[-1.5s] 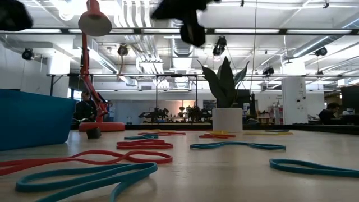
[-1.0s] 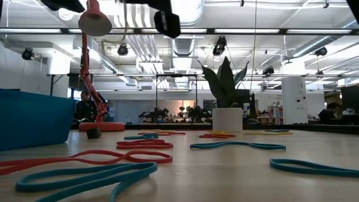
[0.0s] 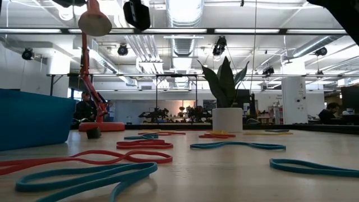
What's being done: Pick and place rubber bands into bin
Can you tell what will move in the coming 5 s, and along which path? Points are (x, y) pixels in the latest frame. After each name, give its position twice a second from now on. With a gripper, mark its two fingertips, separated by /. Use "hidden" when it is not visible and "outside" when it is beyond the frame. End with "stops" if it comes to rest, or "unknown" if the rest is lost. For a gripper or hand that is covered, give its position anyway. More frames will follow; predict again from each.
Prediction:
teal rubber band: (238, 146) (238, 146) (238, 146) (238, 146) (238, 146) (238, 146) (238, 146) (235, 147) (231, 149) (201, 148) (182, 148)
robot's left gripper: (85, 4)/outside (75, 9)/(75, 9) (1, 7)/(1, 7) outside outside outside (32, 30)/outside (46, 36)/(18, 20) (46, 36)/(18, 19) (47, 36)/(20, 19) (48, 36)/(22, 19)
robot's right gripper: outside outside (118, 9)/(129, 31) (204, 59)/(207, 68) (270, 90)/(253, 96) (263, 124)/(264, 126) (257, 149)/(261, 146) (265, 164)/(261, 156) (268, 174)/(268, 174) (171, 82)/(171, 82) (186, 64)/(186, 64)

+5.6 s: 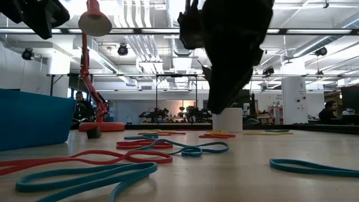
teal rubber band: (182, 148) (182, 148) (182, 148) (182, 148) (182, 148) (183, 148) (176, 128) (112, 20) (117, 20) (114, 34) (111, 36)
robot's left gripper: (48, 38)/(22, 22) (49, 39)/(22, 23) (50, 39)/(24, 24) (50, 40)/(25, 25) (52, 40)/(26, 26) (52, 40)/(27, 26) (52, 40)/(27, 25) (75, 27)/(58, 16) outside (109, 6)/outside (113, 10)/(108, 0)
robot's right gripper: (213, 113)/(215, 116) (215, 131)/(219, 133) (213, 146)/(217, 144) (212, 149)/(216, 149) (217, 154)/(219, 154) (223, 161)/(224, 160) (204, 137)/(204, 137) (117, 7)/(117, 7) outside stops

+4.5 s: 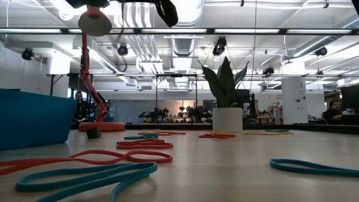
teal rubber band: (114, 34) (111, 36) (98, 44) (76, 49) hidden hidden hidden hidden hidden hidden hidden
robot's left gripper: (109, 6)/outside (113, 10)/(108, 0) (119, 10)/(119, 10) (97, 13)/(97, 13) outside (6, 66)/outside (43, 32)/(31, 15) (106, 68)/(113, 61) (105, 97)/(92, 96) (109, 119)/(93, 119) (108, 124)/(92, 124)
robot's right gripper: outside (116, 0)/(116, 0) (116, 1)/(116, 1) outside/(132, 7) (140, 10)/(150, 23) (146, 38)/(155, 49) (162, 44)/(170, 54) (266, 55)/(269, 56) (351, 53)/outside outside outside

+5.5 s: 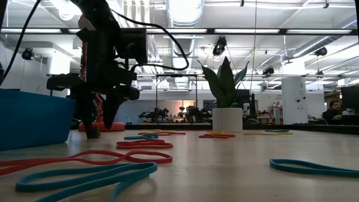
small black block: (94, 133) (93, 130) (107, 120) (64, 15) hidden hidden hidden hidden hidden hidden hidden
red rubber band: (83, 160) (83, 160) (83, 160) (83, 160) (83, 160) (83, 160) (83, 160) (83, 160) (83, 160) (68, 141) (21, 66)
robot's left gripper: (108, 129)/(92, 130) (103, 131)/(91, 132) (107, 117)/(107, 117) (42, 22)/(42, 22) outside (75, 59)/(41, 43) (122, 119)/(101, 117) (112, 155)/(98, 157) (100, 166)/(93, 167) (88, 110)/(88, 110) (42, 20)/(42, 20)
robot's right gripper: outside outside outside (348, 63)/(356, 63) (314, 71)/(313, 72) (337, 60)/(331, 64) outside outside outside outside outside

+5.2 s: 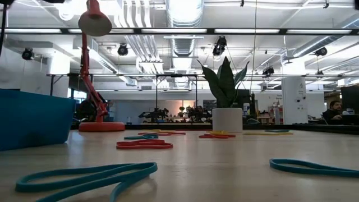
red rubber band: (2, 36) (1, 44) hidden hidden hidden hidden hidden hidden hidden hidden hidden
teal rubber band: (89, 182) (89, 182) (89, 182) (89, 182) (89, 182) (89, 182) (89, 182) (89, 182) (89, 182) (88, 183) (82, 169)
robot's left gripper: (3, 5)/(3, 5) outside (25, 21)/outside (115, 46)/(80, 24) (144, 111)/(126, 100) (154, 79)/(136, 53) (107, 42)/(88, 7) (110, 68)/(80, 40) (143, 127)/(117, 122) (155, 166)/(132, 177) (127, 187)/(126, 188)
robot's right gripper: outside (326, 68)/(323, 71) (357, 70)/(337, 78) outside outside outside outside outside outside outside outside

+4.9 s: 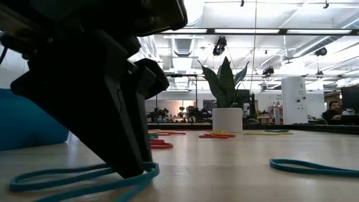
teal rubber band: (87, 183) (62, 111) (36, 38) hidden hidden hidden hidden hidden hidden hidden hidden
teal rubber band: (320, 169) (320, 169) (320, 169) (320, 169) (320, 169) (320, 169) (320, 169) (321, 169) (320, 172) (291, 185) (291, 185)
robot's left gripper: (138, 179)/(133, 182) (103, 95)/(102, 95) (25, 13)/(25, 13) outside outside outside outside outside outside outside outside
robot's right gripper: outside outside outside outside outside outside outside outside outside (172, 71)/(172, 71) (280, 94)/(278, 94)

